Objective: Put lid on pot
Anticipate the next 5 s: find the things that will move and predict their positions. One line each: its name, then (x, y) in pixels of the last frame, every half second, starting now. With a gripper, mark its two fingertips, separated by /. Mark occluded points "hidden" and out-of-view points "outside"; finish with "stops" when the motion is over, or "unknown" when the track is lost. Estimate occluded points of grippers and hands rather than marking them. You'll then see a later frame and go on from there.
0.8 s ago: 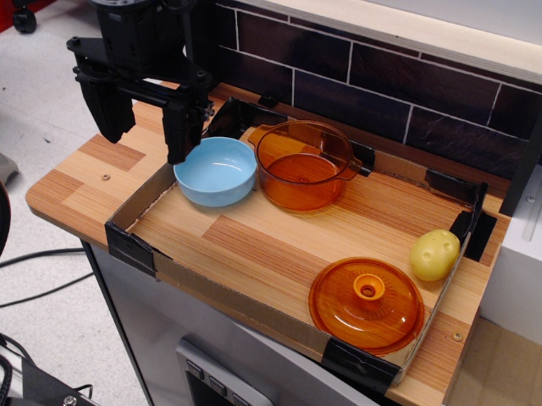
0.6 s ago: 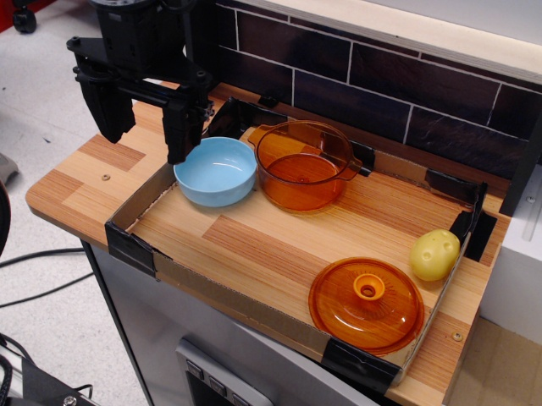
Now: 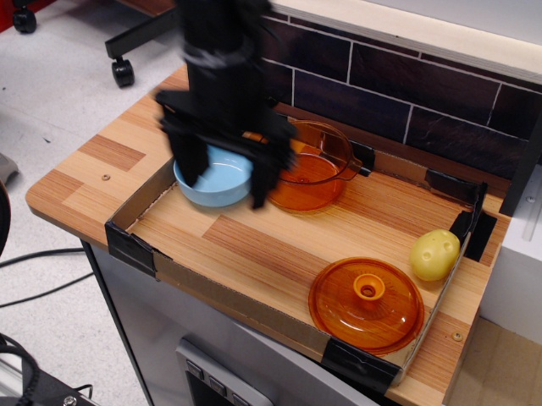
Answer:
orange transparent lid: (366, 304) (366, 304) (366, 304) (366, 304) (365, 303) (356, 299) (343, 230) (323, 179) (299, 151) (301, 148) (309, 150)
black gripper: (191, 184)/(258, 207) (276, 249)/(344, 276) (309, 266)/(376, 293) (326, 283)/(393, 311) (338, 293)/(385, 313) (335, 293)/(371, 308) (321, 222)/(360, 233) (301, 173)/(340, 179) (279, 149)/(314, 151) (282, 144)/(317, 147) (293, 147)/(328, 150)

